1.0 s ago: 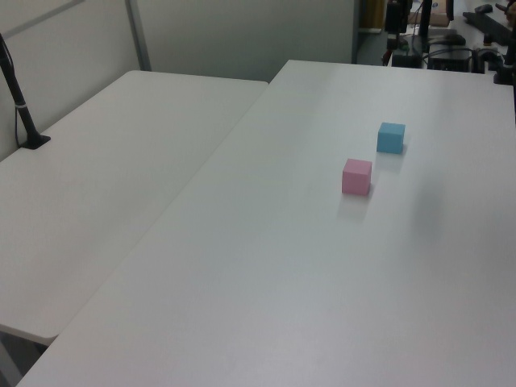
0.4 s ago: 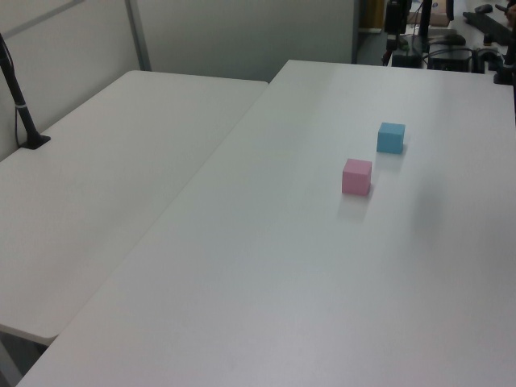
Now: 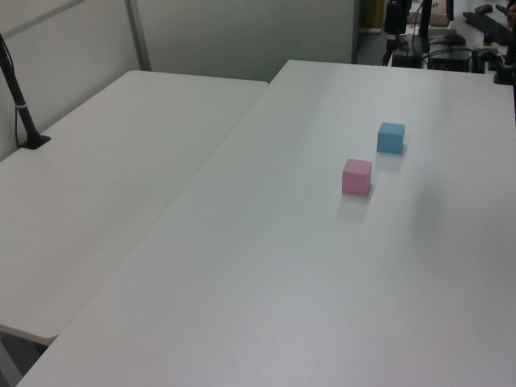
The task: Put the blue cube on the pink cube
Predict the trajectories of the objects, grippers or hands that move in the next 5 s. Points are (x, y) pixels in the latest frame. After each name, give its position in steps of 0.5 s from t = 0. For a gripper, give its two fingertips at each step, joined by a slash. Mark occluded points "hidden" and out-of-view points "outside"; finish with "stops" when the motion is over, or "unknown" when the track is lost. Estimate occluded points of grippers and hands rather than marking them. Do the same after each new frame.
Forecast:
blue cube: (391, 138) (391, 138) (391, 138) (391, 138) (391, 138) (390, 138) (385, 133) (371, 139) (363, 153) (359, 158) (359, 158)
gripper: (401, 34)/(392, 50) (405, 33)/(396, 48) (431, 26)/(432, 38) (414, 76)/(415, 90) (393, 109)/(390, 125) (392, 130)/(389, 146) (389, 128)/(388, 138) (371, 133)/(368, 144) (365, 149)/(361, 161) (361, 132)/(351, 150) (387, 79)/(374, 95)

